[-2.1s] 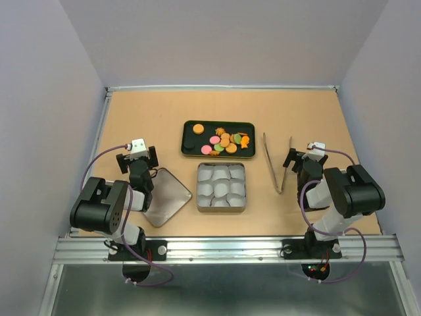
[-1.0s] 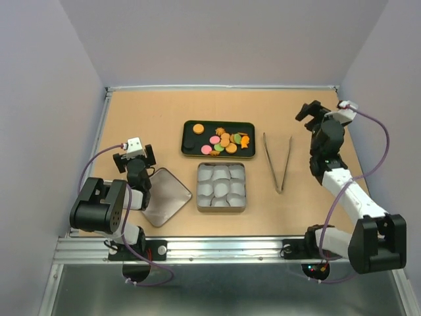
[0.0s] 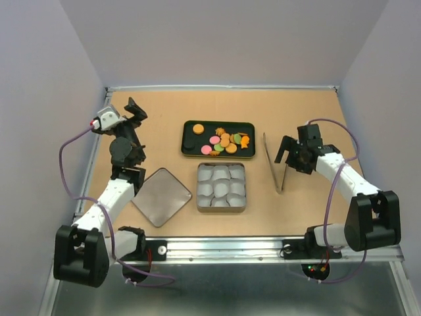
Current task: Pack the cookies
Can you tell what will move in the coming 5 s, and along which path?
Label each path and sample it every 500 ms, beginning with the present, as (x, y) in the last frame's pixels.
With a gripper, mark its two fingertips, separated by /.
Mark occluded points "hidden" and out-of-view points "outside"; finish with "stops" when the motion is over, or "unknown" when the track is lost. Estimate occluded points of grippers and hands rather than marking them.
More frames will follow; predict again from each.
metal tongs: (278, 163) (278, 163) (277, 163) (274, 149) (267, 115) (251, 118) (245, 119) (239, 119) (234, 118) stops
robot's left gripper: (109, 110)/(131, 98) (122, 118)/(142, 108) (135, 115)/(154, 107) (144, 115)/(161, 109) (195, 99)/(212, 100) (228, 113)/(243, 116) (237, 114)/(251, 117) (250, 110)/(253, 110) (239, 112)/(242, 110) (240, 111)/(243, 108) (238, 114)/(241, 112)
robot's right gripper: (276, 162)/(296, 169) (269, 171)/(288, 177) (268, 174)/(285, 177) (278, 172)/(281, 173) (263, 131)/(266, 131) (248, 135)/(250, 135) (241, 139)/(244, 139) (238, 138)/(241, 138) (235, 134)/(244, 134) (232, 138)/(242, 138) (230, 140)/(237, 140)

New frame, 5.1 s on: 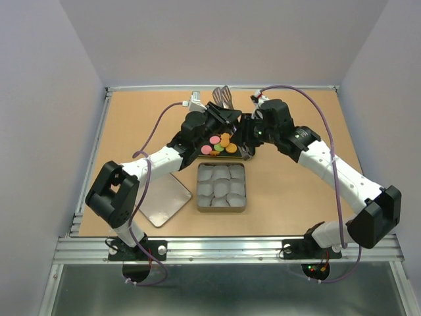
metal tongs: (234, 122) (234, 122) (233, 122) (232, 123) (233, 123) (233, 126) (223, 140) (211, 151) (209, 145) (207, 142) (206, 141)
robot's left gripper: (238, 114)/(241, 111) (238, 115)/(241, 111) (235, 119)/(240, 114) (232, 119)/(235, 116) (232, 119)/(237, 115) (226, 121)/(234, 115) (146, 121)/(158, 111) (131, 128)/(145, 119) (131, 129)/(146, 121) stops
robot's right gripper: (230, 139)/(236, 139) (232, 138)/(236, 138) (231, 140)/(235, 140) (228, 141)/(235, 141) (230, 141)/(234, 142) (232, 141)/(236, 141) (219, 159)/(222, 159) (208, 159)/(216, 159) (210, 155)/(219, 154) stops

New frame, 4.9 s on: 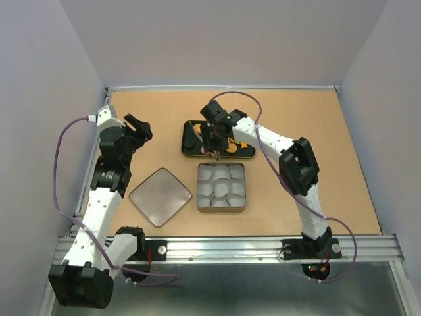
metal tongs: (205, 141) (207, 141) (216, 140) (225, 139) (225, 162) (218, 176) (218, 179) (217, 179) (213, 172) (196, 154) (202, 151)
round orange cookie: (198, 128) (202, 128) (208, 127) (215, 125) (212, 148) (204, 164) (206, 166) stops
robot's left gripper: (134, 131)/(148, 123) (135, 132)/(148, 125) (137, 132)/(150, 124) (137, 134)/(155, 126) (136, 118)/(155, 112) (136, 124)/(155, 118) stops
robot's right gripper: (206, 152)/(216, 151) (211, 157)/(218, 156) (213, 150)/(220, 149) (227, 144)/(235, 143) (224, 178)/(232, 176) (220, 189)/(227, 187) (223, 193)/(230, 191) (222, 193)/(232, 191) (218, 184)/(230, 182) (200, 165)/(211, 162) (207, 162)/(216, 159)

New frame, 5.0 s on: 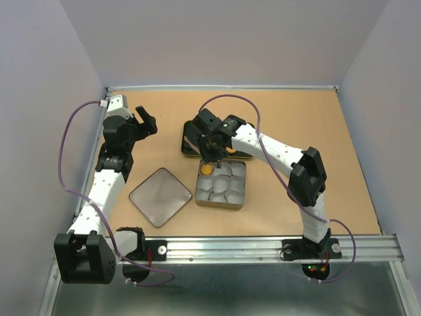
metal tongs: (202, 151) (201, 154) (199, 152) (199, 152) (202, 153) (213, 140) (236, 155) (240, 174) (238, 173) (235, 166) (231, 160)
round black cookie: (189, 144) (189, 144) (189, 144) (189, 143) (190, 140) (201, 125) (221, 138) (224, 159) (224, 162) (223, 166) (223, 170)
robot's right gripper: (207, 162)/(216, 159) (206, 167)/(214, 164) (203, 164)/(211, 161) (203, 165)/(212, 162) (205, 167)/(212, 164) (219, 147)/(226, 145) (245, 178)/(253, 176) (243, 188)/(250, 187) (241, 188)/(248, 187) (240, 189)/(250, 187) (237, 180)/(248, 178)

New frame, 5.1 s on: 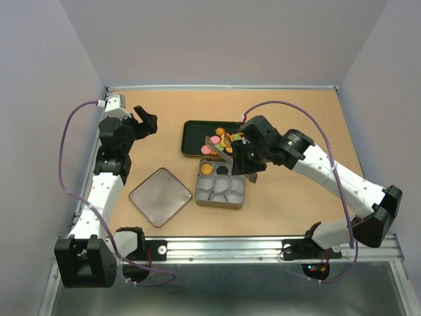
metal tongs: (230, 158) (225, 156) (226, 149) (225, 149) (224, 150) (229, 150) (232, 147) (236, 149) (235, 151) (234, 152) (236, 147)
robot's right gripper: (233, 172)/(244, 170) (226, 167)/(235, 164) (229, 157)/(238, 155) (225, 159)/(233, 157) (225, 161)/(233, 159) (236, 164)/(245, 162) (232, 154)/(241, 152) (239, 160)/(248, 158) (240, 167)/(248, 165) (238, 164)/(246, 162) (239, 162)/(245, 161)

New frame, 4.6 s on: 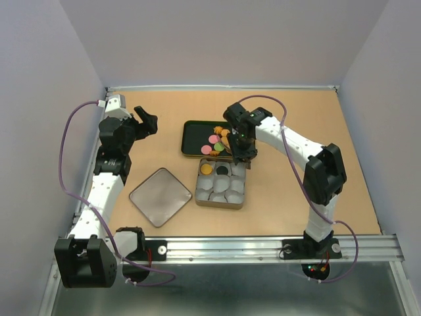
metal tongs: (234, 151) (236, 146) (246, 146) (253, 159) (243, 154) (232, 143) (233, 144) (234, 149) (234, 150) (236, 145) (252, 147)
round orange cookie: (225, 140) (225, 140) (225, 140) (225, 140) (224, 140) (224, 140) (224, 140) (224, 139) (224, 139) (225, 137) (239, 133)
robot's right gripper: (238, 163)/(246, 162) (239, 161)/(246, 160) (244, 150)/(250, 149) (256, 180)/(261, 181) (241, 168)/(248, 167) (234, 155)/(243, 154) (234, 156)/(243, 155) (234, 160)/(243, 159) (238, 163)/(245, 162) (237, 154)/(244, 153) (252, 148)/(259, 148)

